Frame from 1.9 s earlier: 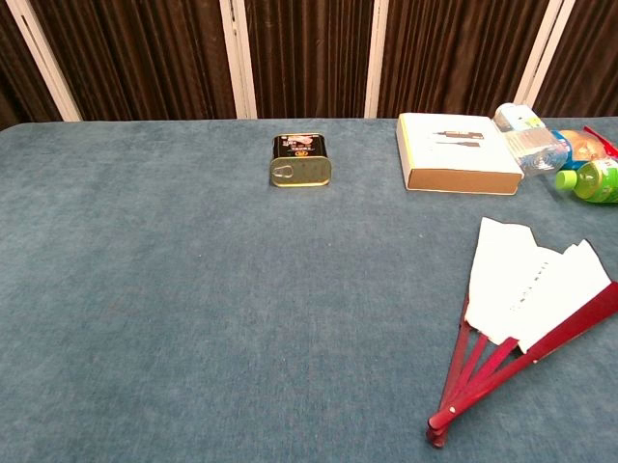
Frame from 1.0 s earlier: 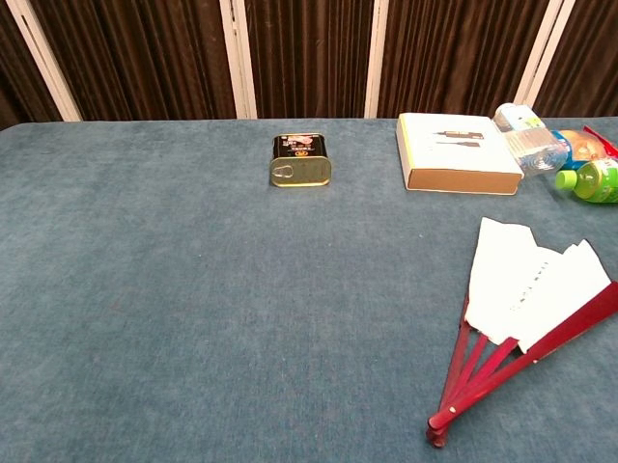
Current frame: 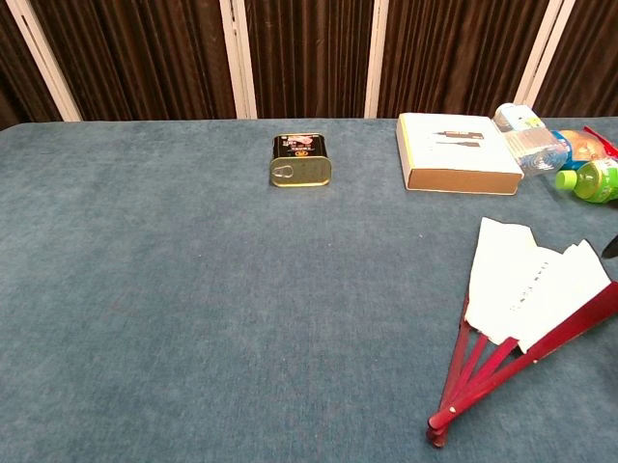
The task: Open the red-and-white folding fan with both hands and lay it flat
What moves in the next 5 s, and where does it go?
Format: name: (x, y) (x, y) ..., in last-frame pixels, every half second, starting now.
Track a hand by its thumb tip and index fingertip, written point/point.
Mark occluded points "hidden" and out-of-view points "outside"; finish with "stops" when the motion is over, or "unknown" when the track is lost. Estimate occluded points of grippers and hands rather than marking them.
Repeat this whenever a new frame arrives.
red-and-white folding fan: (520, 311) (520, 311) (520, 311) (519, 309) (518, 310) (520, 311) (524, 296) (524, 256) (488, 192) (356, 102) (273, 76)
right robot hand: (616, 326)/(604, 256) (607, 356)/(586, 293) (584, 365)/(562, 316) (563, 350)/(549, 318) (554, 346)/(547, 324) (554, 345)/(552, 326) (554, 323)/(558, 307) (541, 269)/(549, 255) (501, 187)/(513, 175) (368, 86)/(373, 60) (280, 50)/(289, 21)

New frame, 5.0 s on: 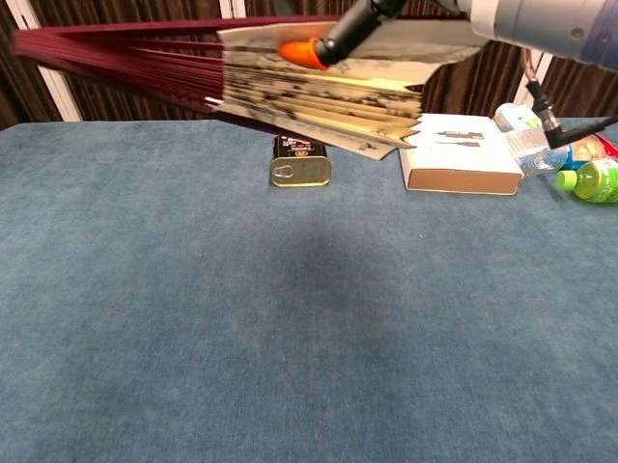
red-and-white folding fan: (273, 76) (204, 76) (132, 98) (114, 119) (99, 117) (108, 104) (128, 88) (179, 76) (239, 81) (285, 109) (323, 185)
left robot hand: outside outside (33, 210)/(31, 114) (117, 227)/(99, 131) (151, 208)/(129, 121) (138, 184)/(116, 127) (108, 160)/(85, 121) (73, 147)/(52, 106) outside (6, 120)/(0, 100) (14, 170)/(34, 84)
right robot hand: (280, 50)/(289, 21) (201, 28)/(212, 6) (115, 44)/(127, 13) (82, 73)/(98, 39) (59, 62)/(77, 28) (87, 51)/(104, 18) (150, 38)/(164, 7) (269, 29)/(280, 3) (369, 51)/(380, 28) (414, 95)/(428, 79) (464, 157)/(469, 128)

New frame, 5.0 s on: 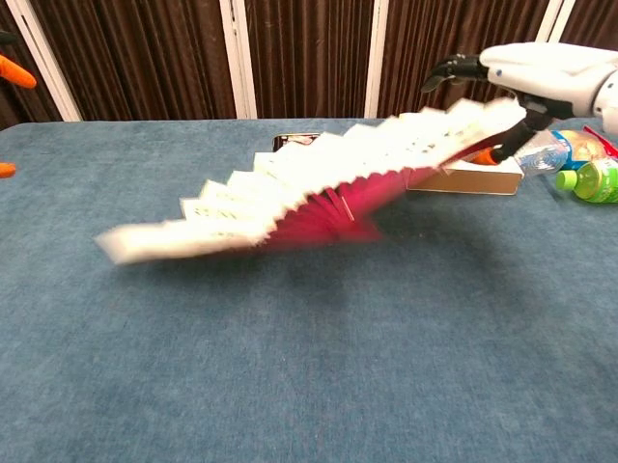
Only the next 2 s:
red-and-white folding fan: (323, 185) (383, 182) (385, 200) (385, 211) (385, 211)
left robot hand: (14, 170)/(34, 84) (8, 181)/(30, 96) outside outside outside
right robot hand: (464, 157)/(469, 128) (539, 144)/(521, 111) (565, 99)/(580, 48) (580, 72)/(615, 10) outside

